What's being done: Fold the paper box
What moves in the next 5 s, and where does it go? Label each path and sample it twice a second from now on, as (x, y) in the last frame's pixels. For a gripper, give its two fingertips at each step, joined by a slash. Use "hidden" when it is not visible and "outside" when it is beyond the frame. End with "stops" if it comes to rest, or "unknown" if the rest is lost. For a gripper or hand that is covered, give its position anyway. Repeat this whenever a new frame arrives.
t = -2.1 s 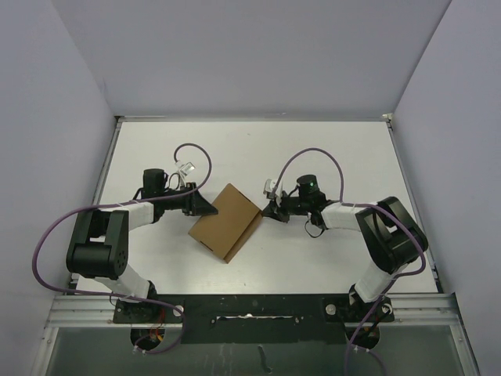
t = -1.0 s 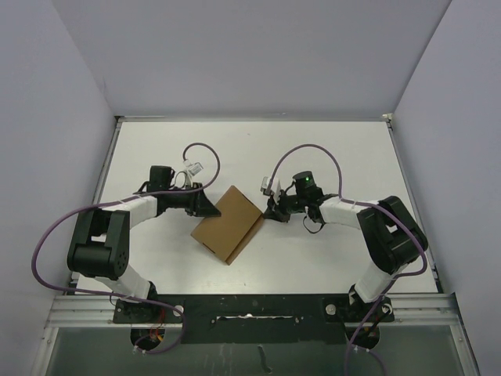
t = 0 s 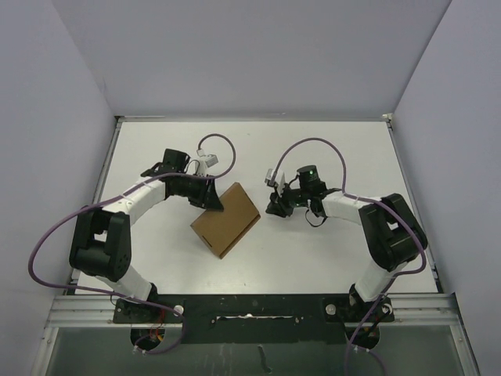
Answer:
brown cardboard box: (225, 220) (236, 222) (247, 228) (236, 209) (218, 194) (211, 194) stops
robot's left gripper: (218, 207)/(222, 208) (232, 211)/(238, 215) (251, 218)/(256, 224) (237, 199)/(243, 203) (204, 184)/(226, 201) (204, 176)/(227, 180) (159, 159)/(179, 151) (146, 124)/(170, 124) (152, 135)/(175, 137) (157, 141)/(178, 143) (157, 141)/(178, 143)
robot's right gripper: (267, 210)/(268, 207) (301, 177)/(303, 174) (314, 172)/(317, 169) (317, 172)/(319, 169) (317, 172)/(320, 169) (321, 174)/(325, 169) (345, 136)/(370, 113) (357, 108)/(388, 93) (357, 117)/(388, 105) (355, 123)/(386, 110) (357, 122)/(387, 110)

